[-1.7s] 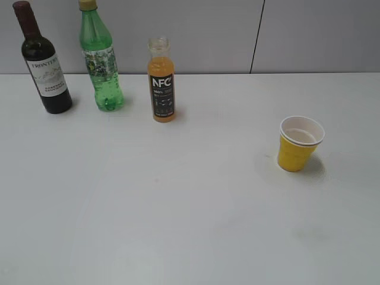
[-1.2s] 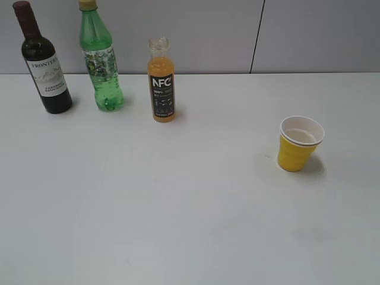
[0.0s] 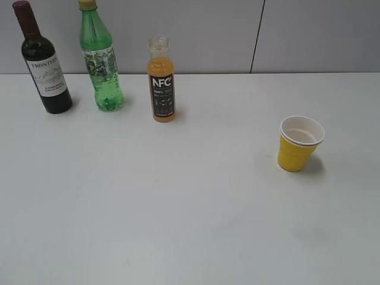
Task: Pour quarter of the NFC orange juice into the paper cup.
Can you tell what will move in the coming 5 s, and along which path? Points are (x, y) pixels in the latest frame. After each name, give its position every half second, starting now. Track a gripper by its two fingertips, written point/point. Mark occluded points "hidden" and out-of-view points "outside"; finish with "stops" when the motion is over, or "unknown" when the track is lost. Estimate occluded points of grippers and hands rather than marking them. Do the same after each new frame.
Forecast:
robot's right gripper: outside outside outside outside (321, 147)/(357, 142) (304, 170)/(338, 163) (293, 177)/(324, 171) (285, 155)/(314, 150) (277, 149)/(305, 143) (277, 149)/(303, 143) (275, 156)/(299, 150)

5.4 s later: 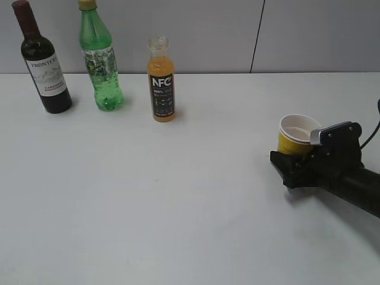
yellow paper cup: (298, 142) (287, 135) (234, 129) (184, 140) (180, 158) (183, 161) (188, 163) stops
robot's right gripper: (276, 156)/(297, 151) (263, 151)/(281, 141) (206, 148)/(217, 128) (169, 172)/(177, 151) (165, 177)/(172, 155) (170, 185)/(179, 159) (187, 189)/(194, 163) (215, 179)/(221, 153) (279, 103)/(298, 78) (337, 52)/(372, 38) (354, 58)/outside

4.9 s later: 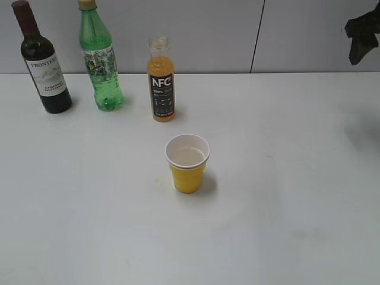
robot's left gripper: outside outside outside outside outside outside outside outside outside outside/(31, 35) (69, 57)/(96, 69)
robot's right gripper: (351, 59)/outside (365, 63)/outside outside outside outside outside stops

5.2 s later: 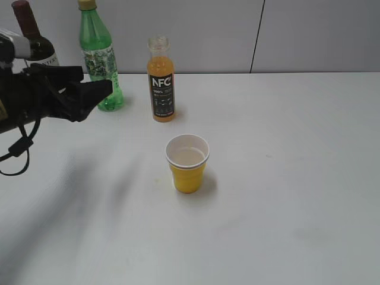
NFC orange juice bottle: (161, 81) (161, 81) (161, 81) (161, 81) (161, 81) (160, 81) (159, 81) (141, 88) (112, 94) (87, 99) (84, 101)
robot's left gripper: (83, 70)/(108, 83) (114, 82)/(135, 95) (138, 79)/(159, 92) (153, 83)/(173, 95) (167, 82)/(186, 93) (168, 84)/(183, 92) (166, 83)/(181, 90) (148, 89)/(164, 97) (114, 96)/(132, 109) (83, 104)/(102, 119) (81, 103)/(100, 121)

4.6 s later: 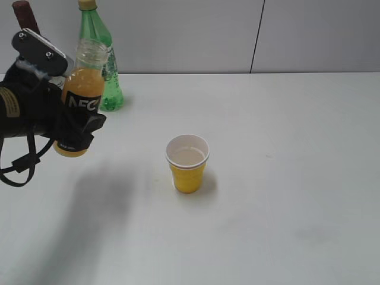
NFC orange juice bottle: (81, 100) (85, 101) (90, 102) (100, 108) (108, 112) (122, 117) (137, 121) (136, 115) (138, 103) (140, 109) (136, 118)
robot's left gripper: (81, 101)/(101, 117) (81, 102)/(100, 122) (85, 97)/(102, 118) (97, 100)/(111, 123) (107, 107)/(118, 131) (120, 106)/(131, 129) (138, 117)/(144, 140) (139, 102)/(143, 127) (137, 91)/(140, 116) (144, 89)/(146, 114) (135, 100)/(137, 125)

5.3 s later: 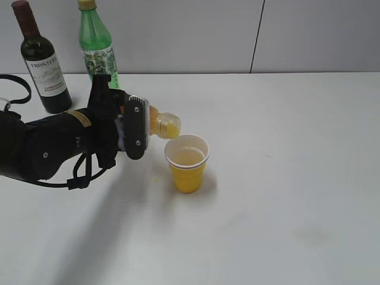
NFC orange juice bottle: (136, 118) (137, 117) (138, 116) (137, 112) (135, 104) (133, 94) (125, 67) (135, 71) (148, 80) (154, 88) (150, 94)
robot's left gripper: (135, 100)/(136, 125) (136, 98)/(136, 123) (136, 97)/(135, 122) (136, 96)/(135, 121) (136, 94)/(137, 119) (128, 80)/(144, 102) (119, 66)/(140, 78) (148, 67)/(167, 76) (154, 84)/(172, 92) (158, 90)/(176, 98) (147, 94)/(172, 104)

